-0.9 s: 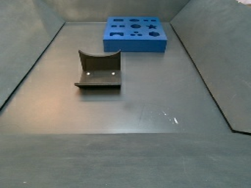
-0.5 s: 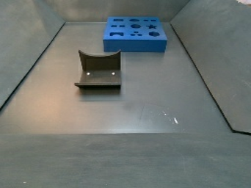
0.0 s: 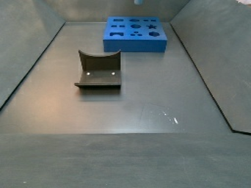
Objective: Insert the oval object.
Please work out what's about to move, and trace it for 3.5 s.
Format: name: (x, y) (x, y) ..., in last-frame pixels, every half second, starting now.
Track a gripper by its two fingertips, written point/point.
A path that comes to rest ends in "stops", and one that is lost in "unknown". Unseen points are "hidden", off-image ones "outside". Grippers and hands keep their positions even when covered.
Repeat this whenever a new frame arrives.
light blue oval peg: (139, 0) (140, 4) (139, 4) (138, 5) (137, 7) (136, 9) (136, 13) (135, 18)
robot gripper: outside (143, 1)/(137, 0) (141, 1)/(137, 0) (139, 2)/(136, 0) (137, 3)/(137, 2) (135, 6)/(138, 4) (134, 12)/(138, 9) (133, 18)/(138, 15)

